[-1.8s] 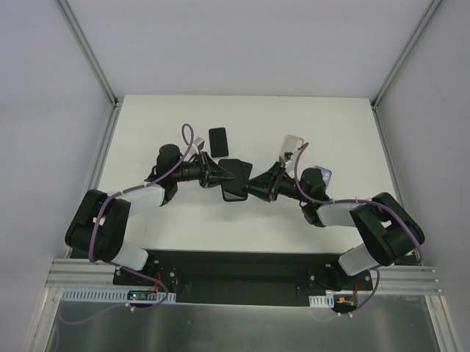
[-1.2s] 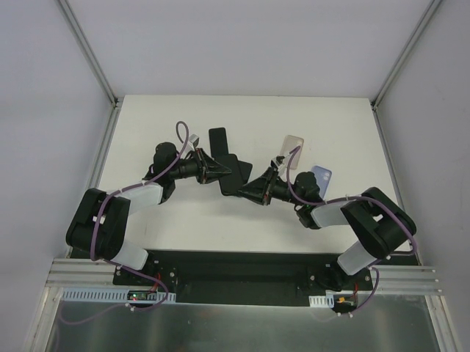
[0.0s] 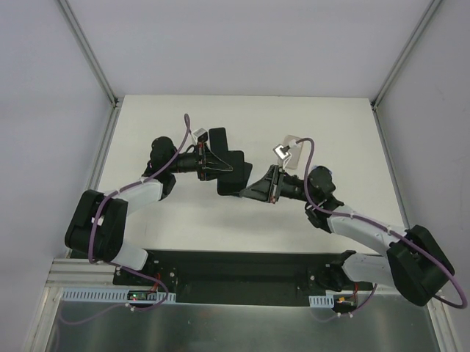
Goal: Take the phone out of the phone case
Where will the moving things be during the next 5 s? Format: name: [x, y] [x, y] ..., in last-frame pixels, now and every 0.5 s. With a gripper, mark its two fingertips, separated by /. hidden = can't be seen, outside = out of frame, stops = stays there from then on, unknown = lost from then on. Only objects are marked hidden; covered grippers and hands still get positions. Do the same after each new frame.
teal phone with black screen: [231, 173] [228, 177] [226, 181] [225, 182] [224, 180] [223, 173] [222, 167] [224, 171] stops
black phone case: [231, 173] [228, 177] [226, 181] [225, 182] [224, 180] [223, 173] [222, 167] [224, 171] stops
robot's left gripper: [231, 169]/[231, 168] [229, 173]/[229, 172] [228, 179]/[228, 178] [227, 181]/[226, 180] [226, 178]/[226, 177] [224, 172]/[224, 171] [224, 166]/[224, 166] [224, 173]/[224, 172] stops
robot's right gripper: [239, 192]/[239, 192] [243, 188]/[243, 186] [248, 164]/[254, 168] [236, 158]/[238, 161] [234, 155]/[234, 155] [231, 146]/[231, 147] [230, 137]/[230, 138] [221, 141]/[221, 141] [237, 154]/[234, 165] [246, 152]/[251, 157] [232, 158]/[235, 161]

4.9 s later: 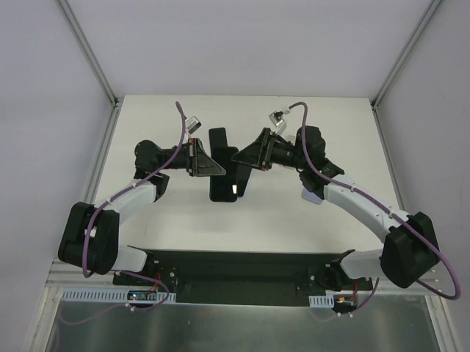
teal phone with black screen: [224, 174] [224, 174] [223, 176] [223, 176] [223, 175] [223, 172] [221, 160] [220, 150] [218, 141] [217, 133] [217, 133]
black phone case: [224, 174] [224, 174] [223, 176] [223, 176] [223, 175] [223, 172] [221, 160] [220, 150] [218, 141] [217, 133] [217, 133]
robot's left gripper: [225, 171]/[225, 171] [225, 172]/[224, 172] [225, 172]/[224, 172] [224, 173]/[224, 173] [224, 172]/[224, 172] [225, 169]/[224, 169] [223, 159]/[222, 158] [221, 152]/[221, 151] [219, 139]/[219, 139] [219, 135]/[218, 135] [218, 133]/[217, 133]
robot's right gripper: [232, 157]/[235, 160] [229, 154]/[230, 155] [229, 147]/[229, 148] [232, 150]/[232, 152] [233, 148]/[232, 148] [232, 147]/[232, 147] [230, 133]/[229, 133] [226, 121]/[225, 122] [221, 106]/[221, 106] [221, 101]/[220, 102] [220, 98]/[219, 99]

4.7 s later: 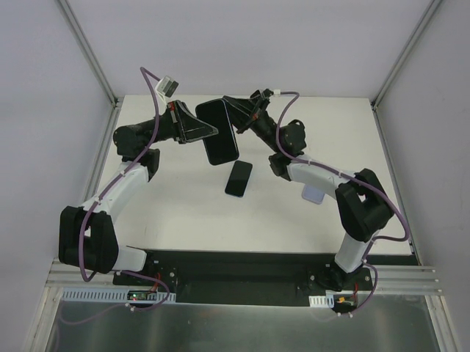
teal phone with black screen: [217, 132] [217, 133] [217, 137] [217, 143] [217, 148] [215, 153] [213, 157] [210, 164] [210, 166] [216, 176] [239, 208]
black phone case: [217, 132] [217, 133] [217, 137] [217, 143] [217, 148] [215, 153] [213, 157] [210, 164] [210, 166] [216, 176] [240, 208]
robot's left gripper: [219, 134]/[218, 134] [218, 133]/[217, 133] [218, 138]/[217, 137] [218, 143]/[217, 142] [217, 147]/[216, 146] [216, 151]/[216, 150] [215, 153]/[214, 151] [214, 160]/[214, 159] [213, 160]/[213, 159] [217, 165]/[216, 164] [222, 169]/[223, 165]
robot's right gripper: [220, 99]/[220, 100] [220, 98]/[219, 99] [222, 106]/[221, 106] [223, 115]/[222, 116] [222, 123]/[222, 123] [223, 130]/[222, 132] [220, 135]/[219, 139] [219, 148]/[221, 152] [214, 150]/[217, 152] [220, 156]/[221, 156] [239, 177]/[240, 177]

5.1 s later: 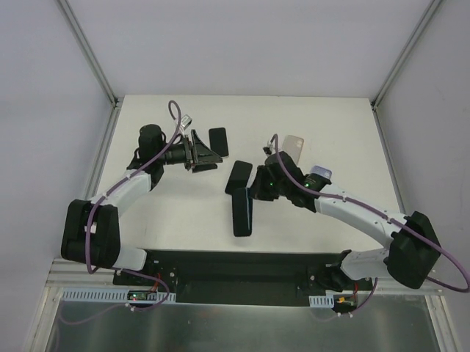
teal phone with black screen: [242, 212] [259, 217] [261, 218] [260, 218] [260, 219] [263, 219] [266, 216] stops
black phone case: [243, 212] [260, 217] [262, 218] [261, 218] [261, 219] [264, 219] [267, 216] stops
robot's left gripper: [218, 165]/[222, 159] [227, 188]/[238, 178] [240, 206]/[253, 192] [248, 205]/[260, 191] [248, 206]/[260, 194] [250, 203]/[259, 194] [250, 203]/[259, 194] [252, 200]/[257, 195] [253, 202]/[256, 199] stops
robot's right gripper: [247, 193]/[248, 194] [265, 204]/[266, 204] [266, 200]/[267, 200] stops

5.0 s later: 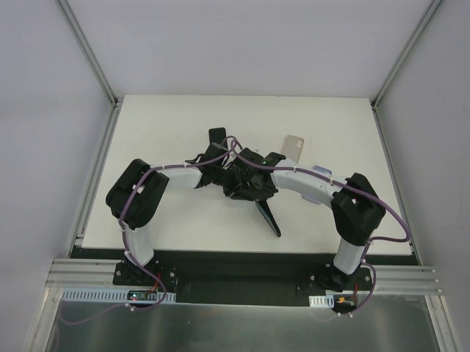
teal phone with black screen: [267, 216] [268, 199] [268, 191] [266, 194] [266, 198] stops
black phone case: [268, 216] [269, 199] [269, 191] [267, 194] [267, 198] stops
robot's left gripper: [254, 202]/[256, 201] [255, 216]/[259, 213] [249, 235]/[254, 232] [242, 205]/[250, 199] [237, 215]/[246, 208] [237, 214]/[246, 208] [237, 214]/[246, 208] [240, 209]/[249, 203] [248, 201]/[257, 195] [254, 199]/[263, 193] [254, 198]/[261, 194]
robot's right gripper: [265, 197]/[266, 197] [266, 188]/[267, 188] [271, 170]/[272, 170] [271, 175]/[272, 175] [273, 181]/[274, 182] [270, 182]/[272, 182] [266, 182]/[269, 183] stops

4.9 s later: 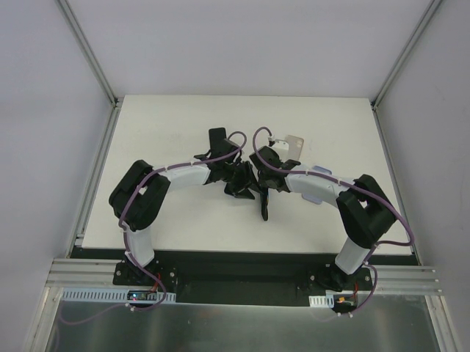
teal phone with black screen: [264, 199] [264, 199] [264, 199] [264, 200] [264, 200] [264, 200] [264, 202] [262, 205] [261, 207] [255, 208] [244, 200]
black phone case: [265, 199] [265, 199] [265, 199] [265, 200] [264, 200] [264, 200] [264, 202] [264, 205] [263, 208] [262, 212] [272, 222]
robot's left gripper: [254, 198]/[262, 193] [253, 196]/[260, 194] [258, 195]/[262, 194] [256, 194]/[259, 193] [252, 194]/[256, 193] [255, 193]/[256, 193] [254, 194]/[255, 194] [253, 197]/[254, 197] [252, 198]/[253, 198] [245, 200]/[246, 200] [233, 193]/[234, 193]
robot's right gripper: [266, 184]/[268, 184] [267, 183]/[269, 184] [268, 183]/[270, 184] [268, 183]/[270, 184] [265, 183]/[267, 183] [266, 183]/[268, 184] [265, 184]/[267, 185] [265, 187]/[267, 188] [265, 190]/[267, 190] [268, 198]/[275, 199] [275, 209]/[277, 209]

